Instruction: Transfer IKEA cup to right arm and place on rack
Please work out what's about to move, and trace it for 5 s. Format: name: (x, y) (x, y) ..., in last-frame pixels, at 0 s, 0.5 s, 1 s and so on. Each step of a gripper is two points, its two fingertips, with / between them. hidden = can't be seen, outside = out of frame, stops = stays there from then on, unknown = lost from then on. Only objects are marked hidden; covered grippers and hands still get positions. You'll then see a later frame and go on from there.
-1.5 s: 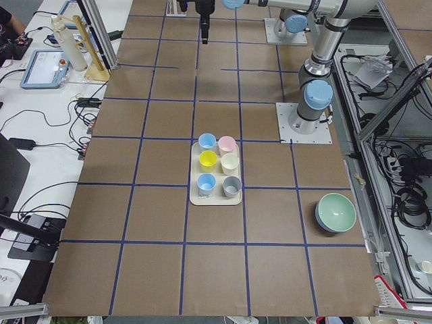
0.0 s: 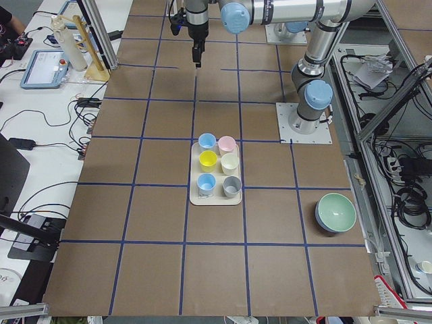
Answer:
yellow cup: (208, 161) (208, 161) (208, 161) (208, 161) (208, 161) (208, 161) (207, 153) (205, 140) (207, 89) (207, 45) (204, 10)
robot's left gripper: (197, 79)/(201, 64) (192, 120)/(200, 104) (195, 155)/(206, 140) (197, 167)/(211, 155) (197, 172)/(211, 159) (200, 170)/(207, 164) (202, 167)/(202, 167) (198, 148)/(198, 148) (203, 101)/(204, 101) (204, 50)/(204, 50) (205, 15)/(205, 15)

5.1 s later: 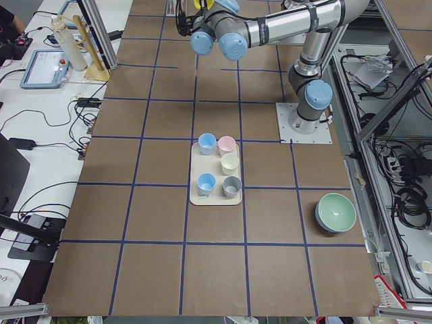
robot's left gripper: (205, 9)/(205, 8) outside outside outside outside outside outside outside outside (202, 20)/outside (198, 39)/(197, 19)

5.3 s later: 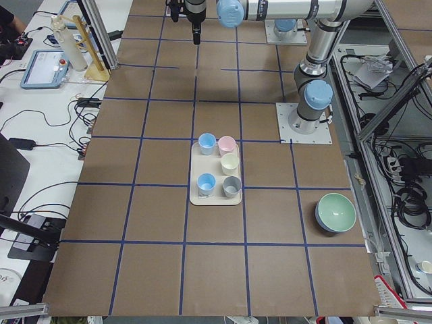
robot's left gripper: (197, 46)/(197, 29) (199, 52)/(199, 38) stops

